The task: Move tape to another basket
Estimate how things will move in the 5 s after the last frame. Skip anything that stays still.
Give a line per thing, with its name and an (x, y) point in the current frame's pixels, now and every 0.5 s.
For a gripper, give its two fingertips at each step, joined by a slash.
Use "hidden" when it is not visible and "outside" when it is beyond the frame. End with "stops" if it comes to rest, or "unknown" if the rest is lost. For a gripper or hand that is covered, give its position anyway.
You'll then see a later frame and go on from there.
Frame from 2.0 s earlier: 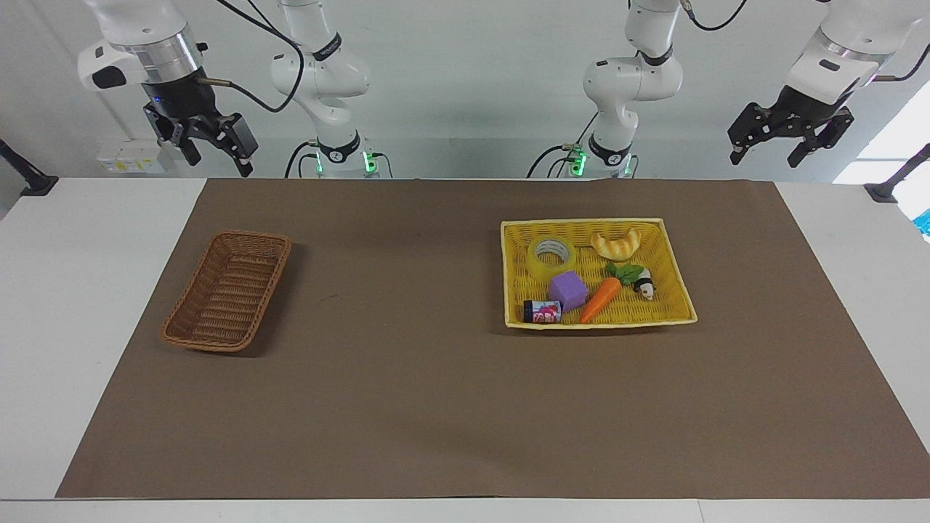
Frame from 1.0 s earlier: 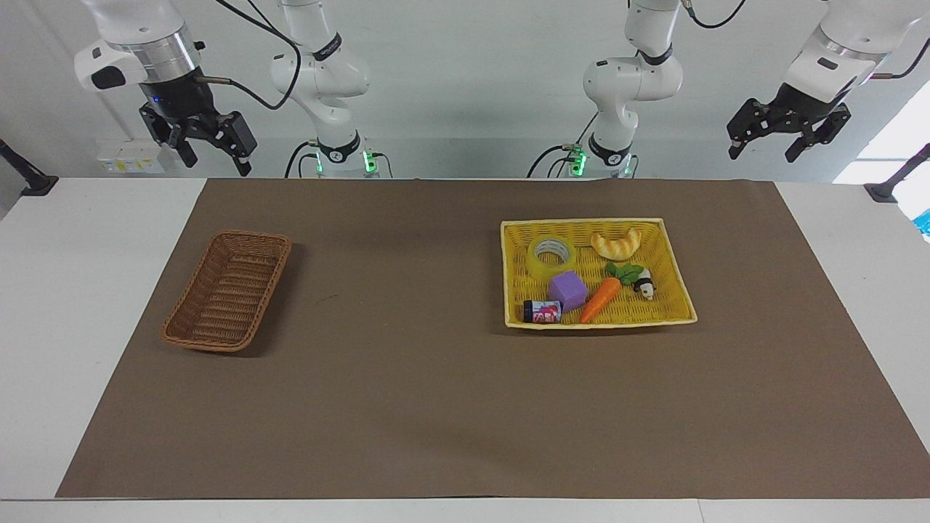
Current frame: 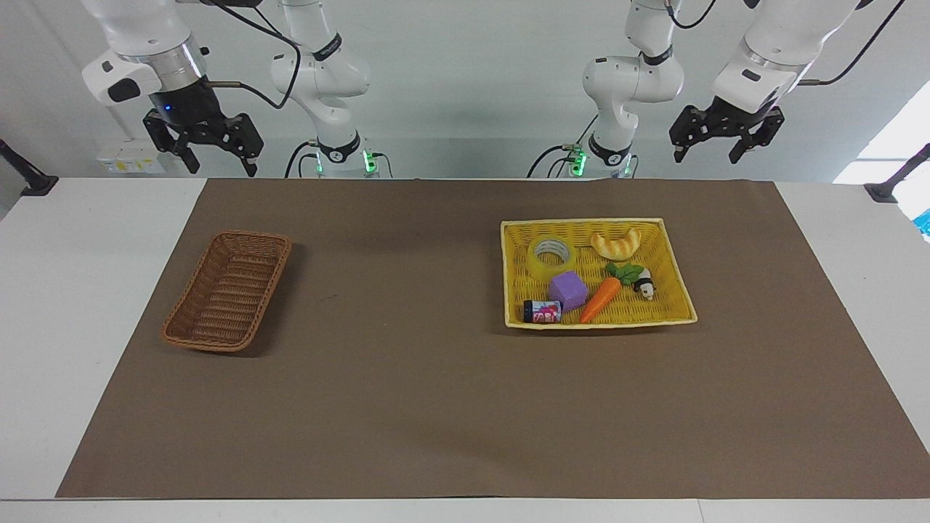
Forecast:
yellow tape roll: (551, 256) (551, 256) (551, 256) (551, 256) (551, 256) (551, 256) (551, 256) (550, 255) (550, 253) (550, 245) (548, 232)
robot's left gripper: (681, 159)/(732, 159) (642, 154)/(693, 151) (628, 172)/(676, 169) (613, 213)/(656, 209) (602, 232)/(642, 228) (577, 246)/(615, 243) (548, 258)/(583, 256) (559, 262)/(569, 262) (562, 260)/(570, 259) (579, 246)/(588, 245) (572, 236)/(581, 235)
robot's right gripper: (197, 170)/(251, 173) (198, 169)/(252, 172) (199, 169)/(252, 172) (199, 169)/(252, 172) (199, 169)/(252, 172) (199, 169)/(252, 172) (199, 169)/(252, 172) (199, 169)/(252, 172) (199, 169)/(252, 172) (204, 169)/(258, 171) (283, 171)/(329, 165)

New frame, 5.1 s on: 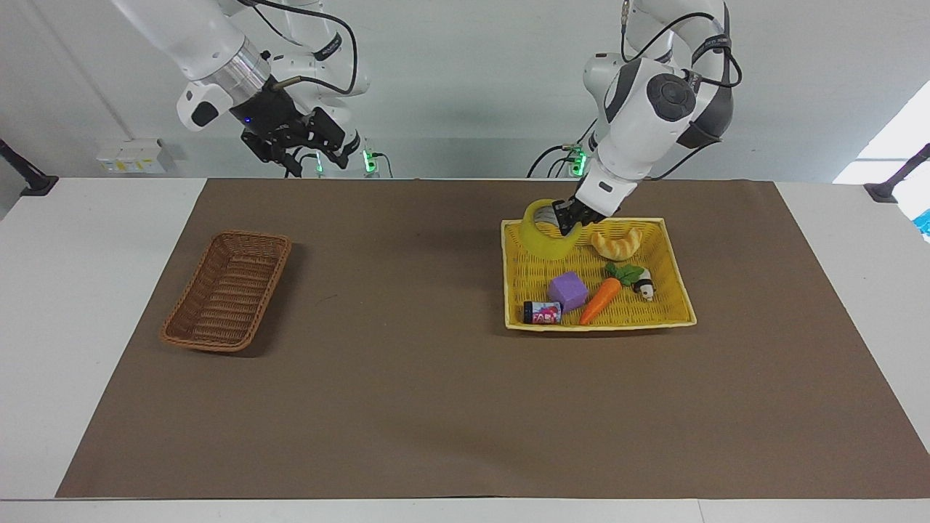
yellow tape roll: (548, 230) (490, 207) (435, 187) (424, 184) (415, 189) (389, 207) (302, 232) (239, 257) (219, 278) (226, 291) (225, 295)
robot's left gripper: (562, 233)/(571, 232) (501, 212)/(510, 213) (445, 193)/(454, 195) (433, 191)/(442, 193) (429, 194)/(438, 196) (427, 195)/(449, 199) (440, 200)/(468, 202) (505, 232)/(531, 226) (582, 257)/(608, 245) (641, 269)/(671, 259) (682, 264)/(723, 262)
robot's right gripper: (303, 173)/(345, 165) (383, 198)/(416, 183) (411, 214)/(440, 192) (401, 206)/(427, 183) (404, 199)/(419, 184) (383, 207)/(397, 195) (305, 224)/(310, 222) (250, 248)/(257, 246) (229, 273)/(239, 271) (243, 280)/(253, 277) (242, 284)/(251, 280)

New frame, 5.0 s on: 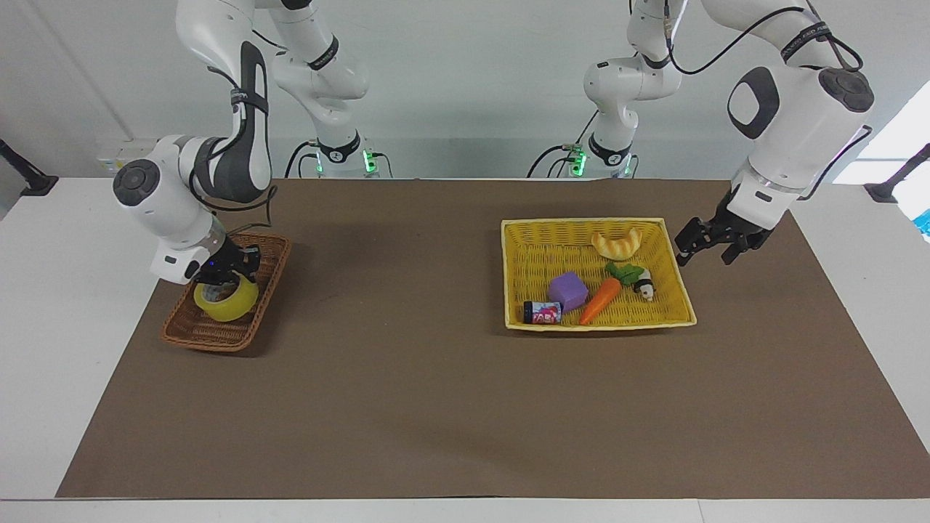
robot's left gripper: (682, 263)/(724, 261) (695, 236)/(745, 241) (710, 204)/(763, 209) (713, 203)/(766, 207) stops
robot's right gripper: (242, 284)/(251, 280) (229, 288)/(260, 276) (226, 281)/(272, 275) (274, 238)/(322, 241) (241, 169)/(292, 177) (232, 144)/(281, 153) (221, 152)/(274, 158) (218, 155)/(272, 160) (213, 152)/(266, 157) (213, 151)/(266, 156) (206, 151)/(258, 157)

